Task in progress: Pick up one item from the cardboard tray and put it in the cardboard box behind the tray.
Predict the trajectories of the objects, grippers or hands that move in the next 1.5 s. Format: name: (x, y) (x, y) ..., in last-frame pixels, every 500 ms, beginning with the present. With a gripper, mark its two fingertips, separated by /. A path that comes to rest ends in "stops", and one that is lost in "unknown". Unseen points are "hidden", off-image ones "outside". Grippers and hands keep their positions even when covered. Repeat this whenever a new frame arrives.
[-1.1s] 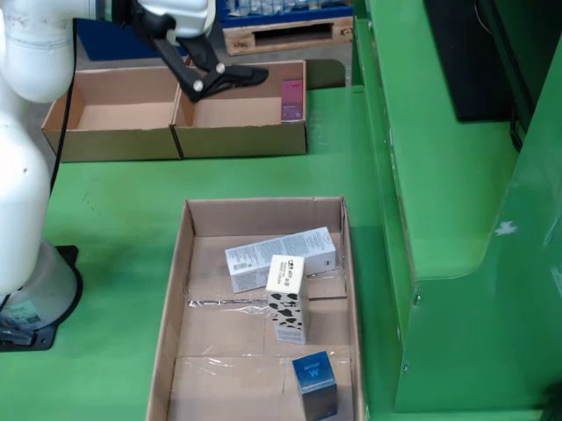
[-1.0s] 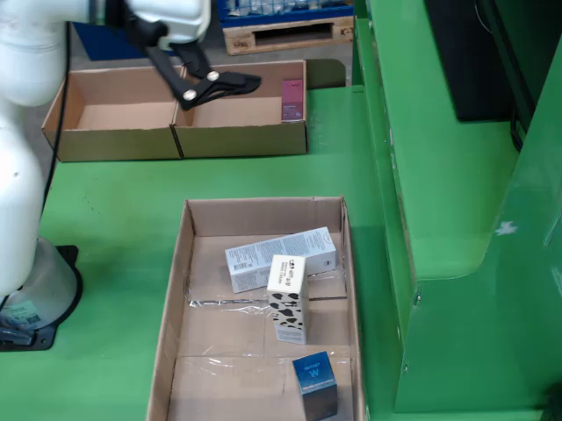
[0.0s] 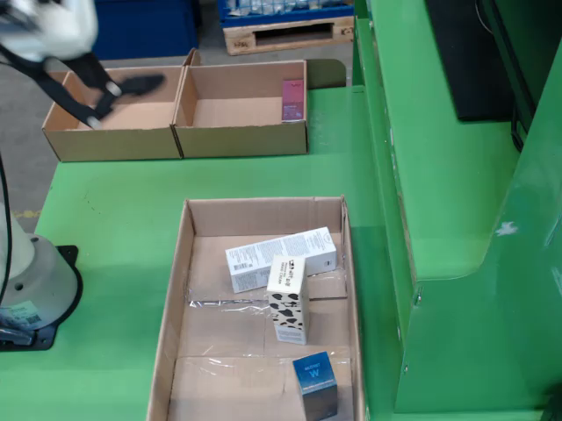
robot's right gripper: outside/(151, 61) outside/(169, 76) outside/(156, 70) outside/(136, 74)

